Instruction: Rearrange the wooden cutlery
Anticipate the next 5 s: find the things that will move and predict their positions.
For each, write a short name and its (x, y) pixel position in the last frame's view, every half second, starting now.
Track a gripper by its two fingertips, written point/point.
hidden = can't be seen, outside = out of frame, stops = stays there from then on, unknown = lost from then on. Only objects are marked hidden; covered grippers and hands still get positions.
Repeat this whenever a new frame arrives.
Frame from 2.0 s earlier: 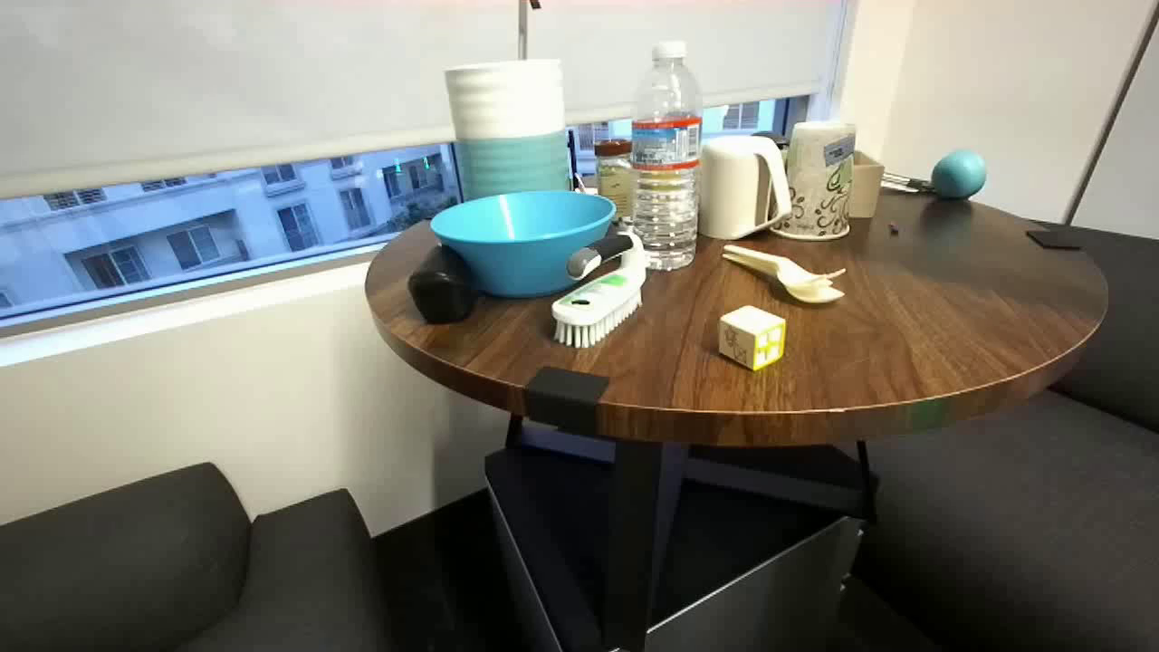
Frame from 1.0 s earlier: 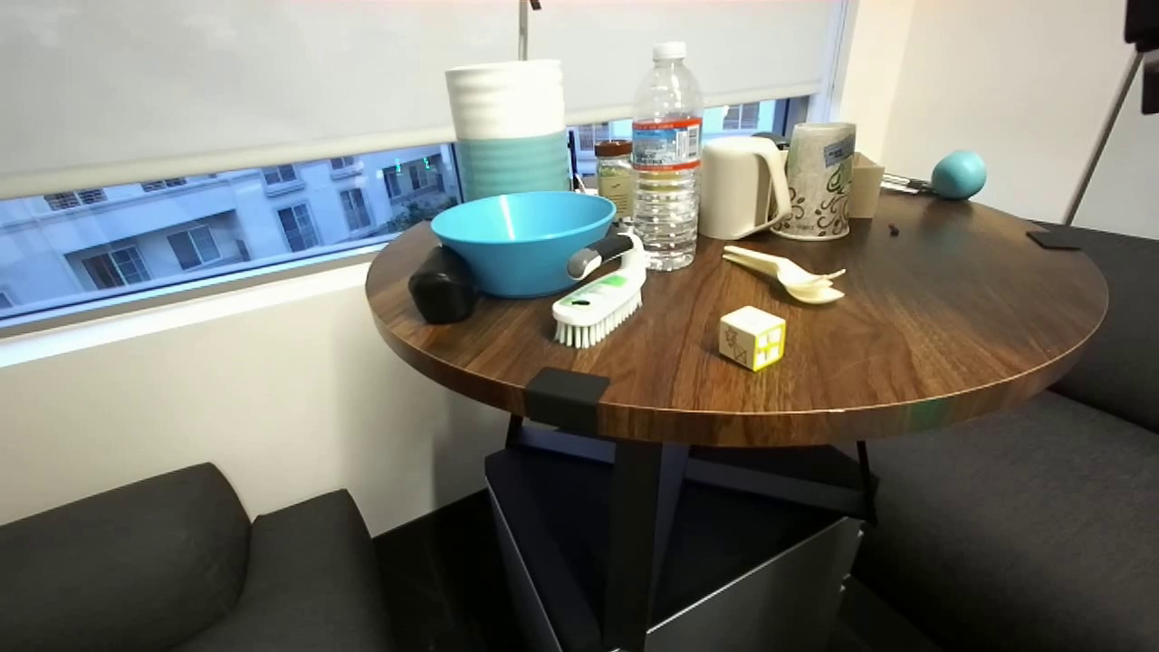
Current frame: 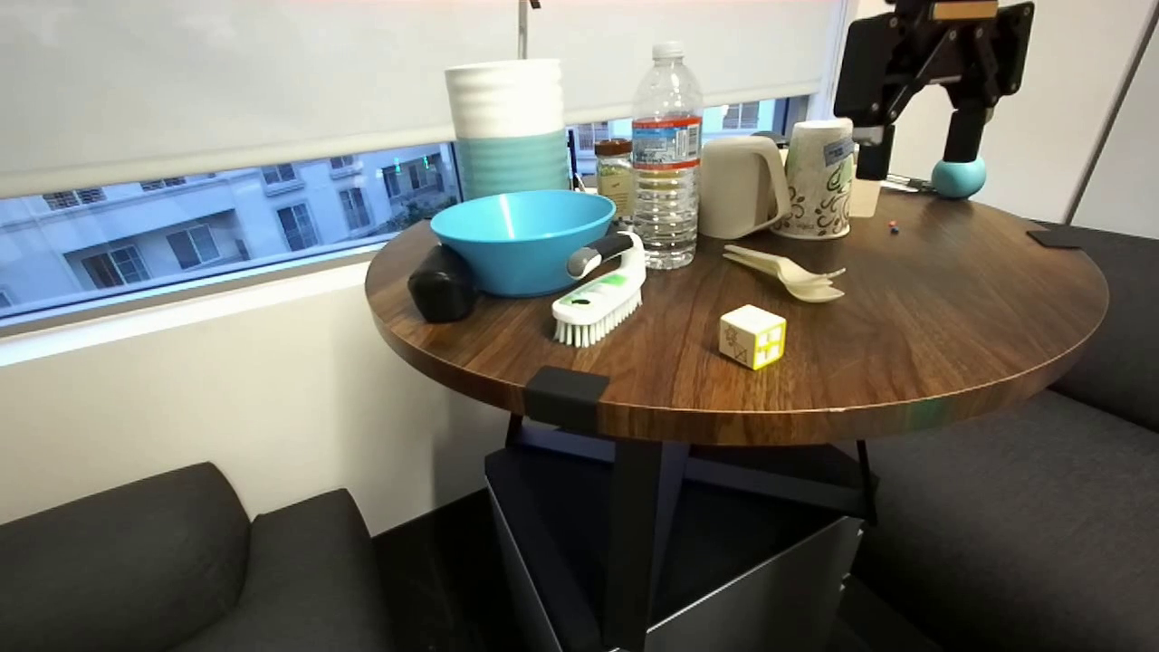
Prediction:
gripper: (956, 162)/(874, 180) (924, 187)/(843, 200) (846, 217)/(769, 229) (810, 268)/(756, 278) (810, 262)/(740, 273) (791, 256)/(741, 262) (790, 256)/(742, 261) (791, 255)/(745, 260) (786, 257)/(753, 260) stops

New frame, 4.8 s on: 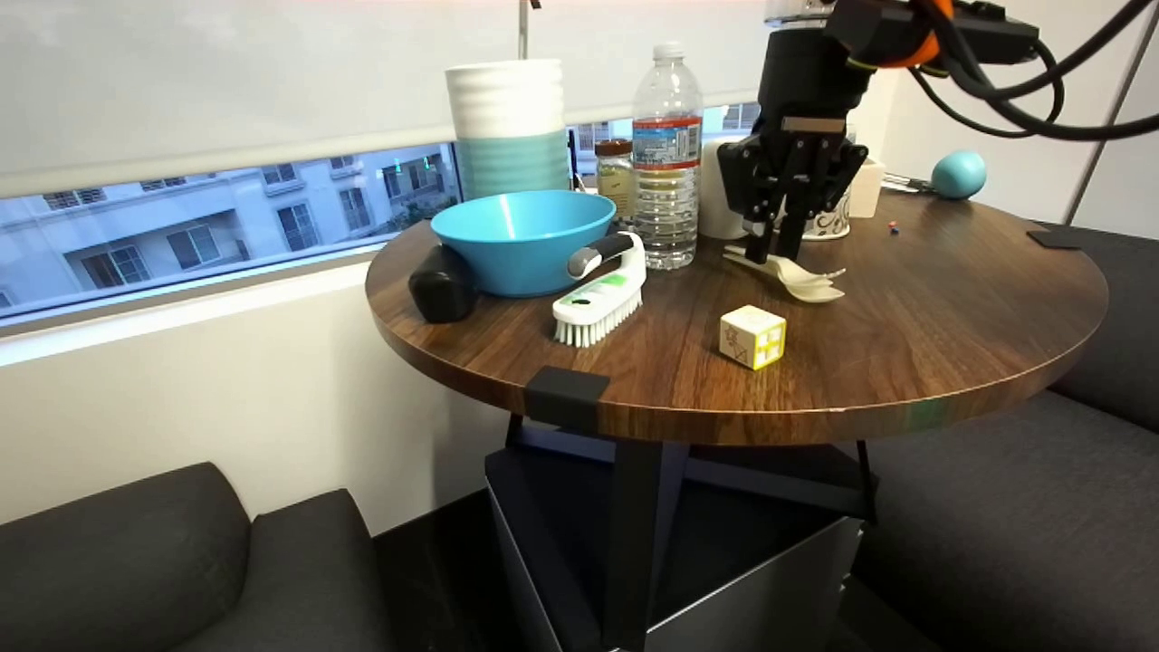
gripper: (784, 257)/(756, 260) (782, 258)/(758, 261) (780, 259)/(760, 261) (777, 259)/(764, 261) (777, 257)/(764, 258) (783, 237)/(771, 238) (810, 236)/(767, 241) (804, 251)/(768, 256) (800, 258)/(768, 264) (795, 261)/(771, 265) (788, 262)/(777, 264)

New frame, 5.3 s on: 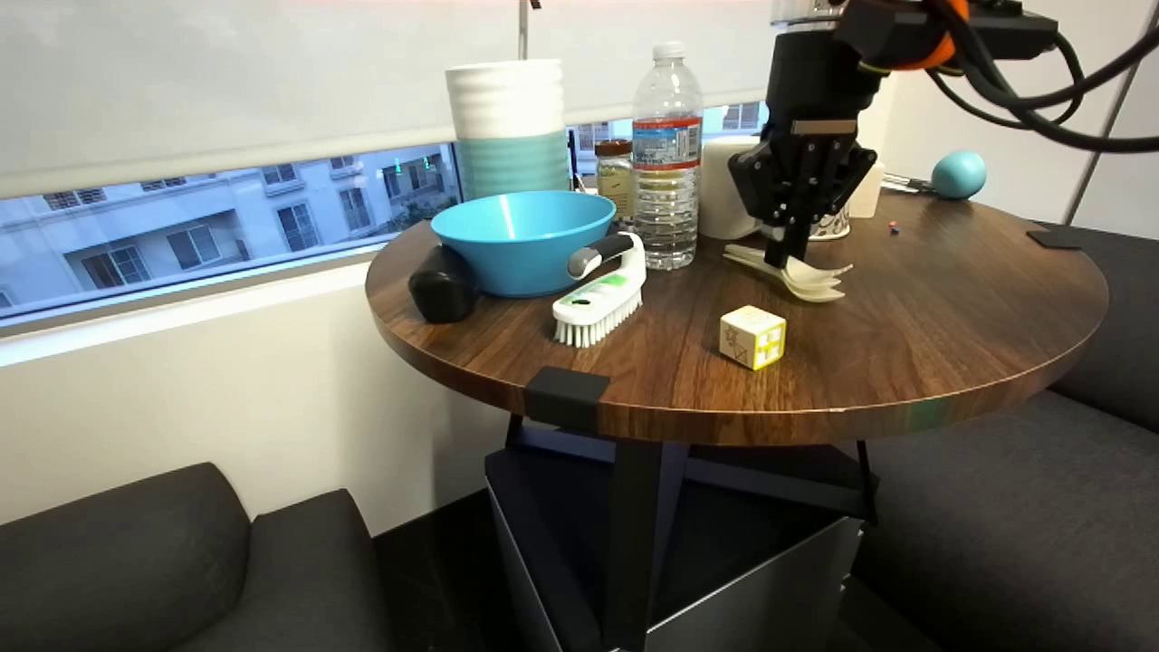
wooden fork: (791, 264) (791, 245) (819, 244) (856, 266) (864, 275) stops
gripper: (788, 262)/(777, 264) (783, 244)/(772, 246) (814, 242)/(803, 243) (857, 269)/(845, 271) (868, 239)/(822, 244) (847, 224)/(787, 232) (828, 261)/(782, 270) (823, 277)/(783, 286) (813, 277)/(786, 284) (806, 269)/(781, 275) (814, 251)/(789, 256)

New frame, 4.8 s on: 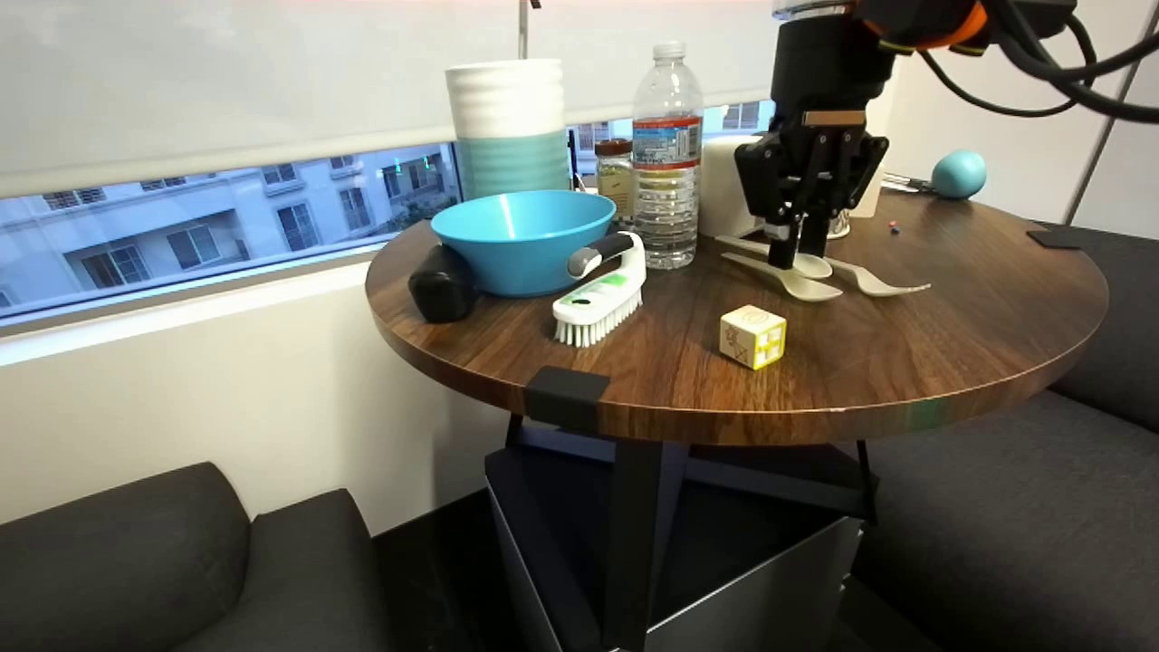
wooden spoon: (782, 257) (812, 255) (842, 252) (867, 251) (875, 257) (876, 253) (876, 250) (876, 250) (876, 250) (865, 267) (864, 268)
gripper: (806, 261)/(781, 267) (837, 235)/(810, 239) (875, 244)/(848, 247) (896, 255)/(869, 258) (903, 260)/(876, 263) (903, 255)/(876, 258) (902, 253)/(876, 256) (901, 254)/(876, 257) (902, 254)/(876, 257) (918, 247)/(862, 254) (930, 231)/(847, 240)

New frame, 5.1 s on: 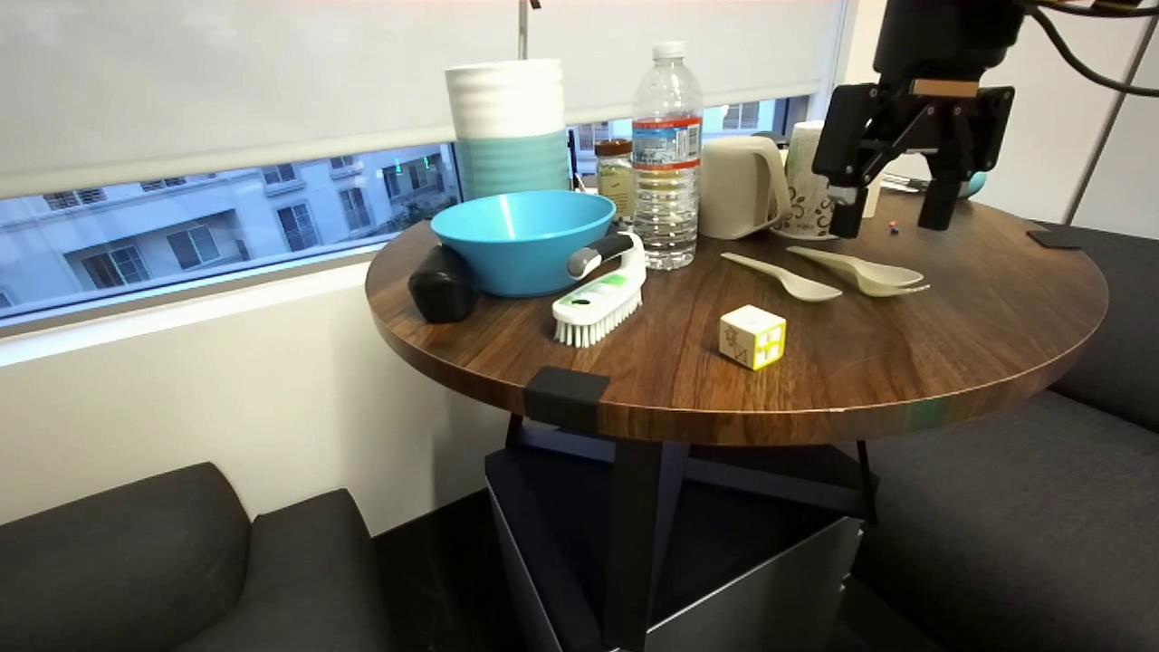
wooden spoon: (790, 279) (790, 279) (790, 279) (790, 279) (789, 279) (786, 273) (801, 241) (840, 221) (860, 232) (875, 241) (871, 239)
gripper: (928, 228)/(846, 237) (901, 206)/(819, 214) (854, 247)/(776, 263) (807, 251)/(736, 266) (782, 269)/(745, 279) (768, 268)/(758, 271) (784, 230)/(774, 232) (830, 212)/(819, 213) (857, 230)/(846, 232) stops

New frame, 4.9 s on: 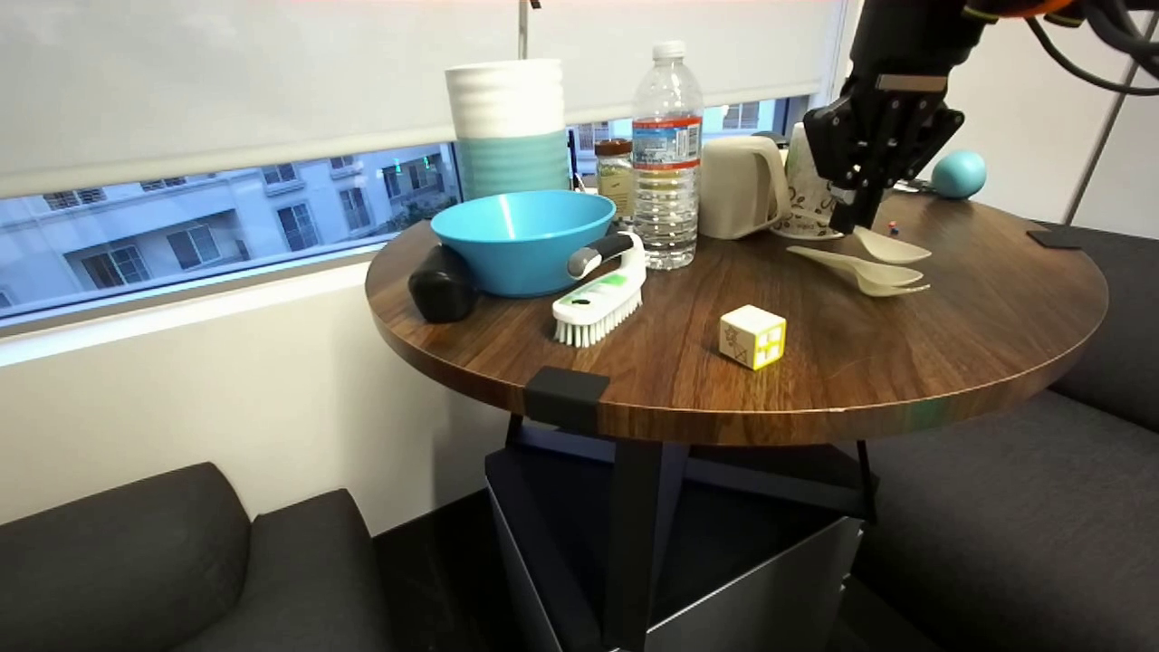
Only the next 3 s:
wooden spoon: (871, 239) (872, 242) (873, 244) (870, 250) (871, 257) (867, 268) (866, 270)
gripper: (854, 229)/(842, 230) (858, 237)/(847, 238) (857, 236)/(845, 237) (854, 239)/(843, 240) (858, 248)/(847, 249) (867, 247)/(835, 249) (886, 218)/(811, 220)

